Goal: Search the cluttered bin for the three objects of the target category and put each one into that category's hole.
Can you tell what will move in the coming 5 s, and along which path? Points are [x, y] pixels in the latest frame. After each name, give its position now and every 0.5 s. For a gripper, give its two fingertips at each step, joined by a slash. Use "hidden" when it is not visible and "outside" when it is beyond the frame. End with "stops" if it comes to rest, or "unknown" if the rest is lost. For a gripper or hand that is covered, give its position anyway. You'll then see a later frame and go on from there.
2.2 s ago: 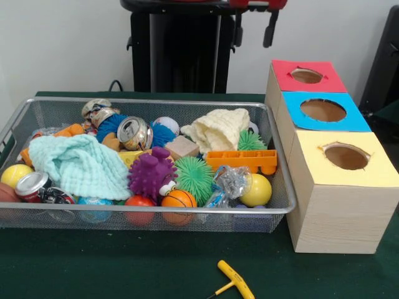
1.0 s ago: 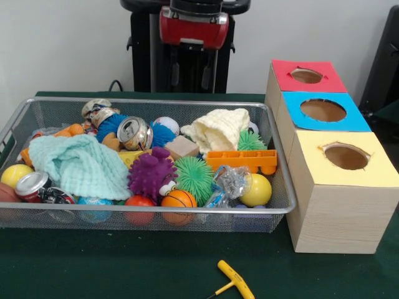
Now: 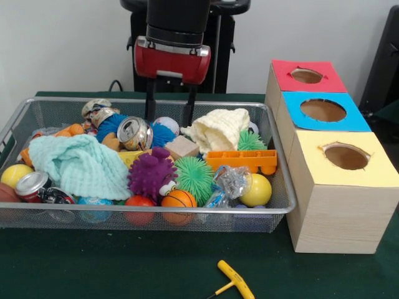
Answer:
gripper: [177, 126]/[150, 122] [167, 121]/[139, 117] [140, 121]/[111, 115] [89, 125]/[58, 117] [67, 138]/[39, 131] [65, 144]/[38, 136] [64, 144]/[38, 137] [67, 145]/[40, 138] [69, 148]/[43, 141] [69, 159]/[44, 153] [83, 171]/[60, 165]

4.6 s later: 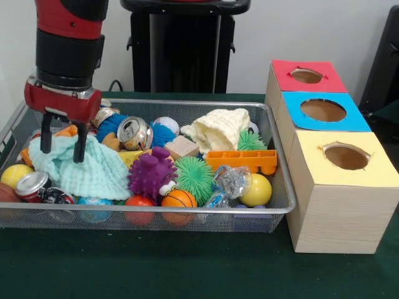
mint green cloth: [81, 166] [81, 167] [82, 165] [84, 164] [87, 154] [97, 131] [123, 109] [164, 93] [193, 108] [189, 150] [188, 159]
gripper: [69, 158]/[44, 151] [81, 170]/[58, 164] [93, 175]/[71, 169] [91, 169]/[81, 166] [89, 158]/[89, 158] [96, 134]/[96, 134] [100, 97]/[100, 97] [140, 67]/[140, 67] [202, 52]/[202, 52] [194, 57]/[168, 50] [146, 58]/[120, 49]

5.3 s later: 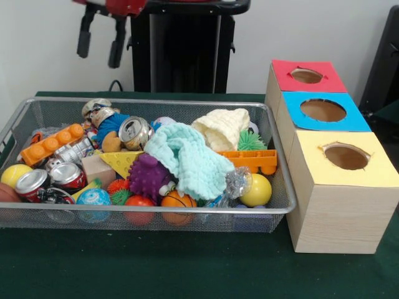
gripper: [103, 64]/[80, 56] [66, 103]/[47, 95] [74, 129]/[57, 121] [98, 137]/[80, 129] [106, 143]/[89, 134] [101, 126]/[84, 116] [99, 107]/[82, 97] [77, 110]/[62, 99] [73, 116]/[59, 105] [94, 119]/[80, 109] [106, 131]/[93, 122]

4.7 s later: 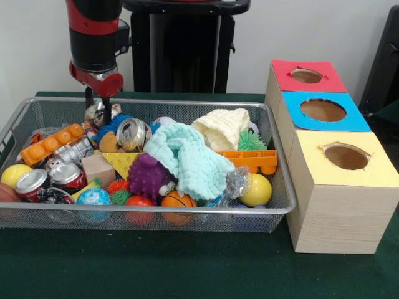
crushed gold can: [102, 115] [105, 119] [110, 121] [118, 114] [118, 99] [142, 99] [167, 106] [186, 115] stops
gripper: [101, 121]/[87, 112] [104, 136]/[91, 127] [105, 134]/[96, 128] [115, 126]/[105, 121] [112, 114]/[102, 110] [132, 117]/[121, 113] [177, 111]/[162, 107] [189, 109]/[171, 104] [159, 106]/[141, 99] [109, 110]/[92, 103] [74, 125]/[61, 116]

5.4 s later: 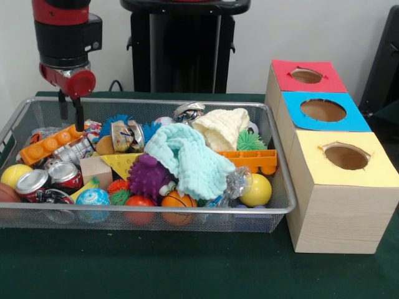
gripper: [74, 128]/[61, 119] [82, 129]/[69, 120] [96, 134]/[83, 126] [102, 136]/[89, 127] [102, 135]/[88, 126] [87, 139]/[87, 139] [89, 135]/[89, 135] [87, 137]/[73, 127] [72, 122]/[59, 112] [72, 118]/[59, 108] [89, 123]/[77, 113]

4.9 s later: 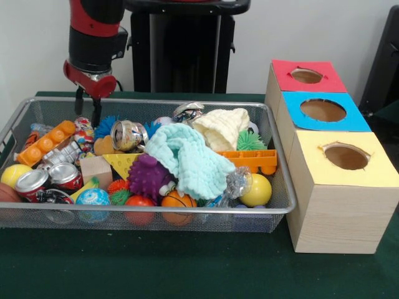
colourful crumpled wrapper: [83, 126] [83, 126] [83, 126] [82, 126] [80, 121] [79, 125] [79, 126] [76, 125] [73, 117] [82, 106] [100, 98]
long orange toy brick: [47, 143] [47, 143] [47, 143] [47, 143] [47, 143] [47, 143] [47, 143] [45, 143] [42, 140] [47, 142] [62, 154]
gripper: [87, 123]/[75, 113] [95, 124]/[83, 115] [101, 130]/[88, 120] [98, 130]/[85, 120] [89, 123]/[76, 112] [83, 123]/[70, 112] [78, 130]/[65, 119] [70, 125]/[69, 124] [63, 116]/[62, 115] [67, 104]/[66, 103] [91, 94]/[90, 94]

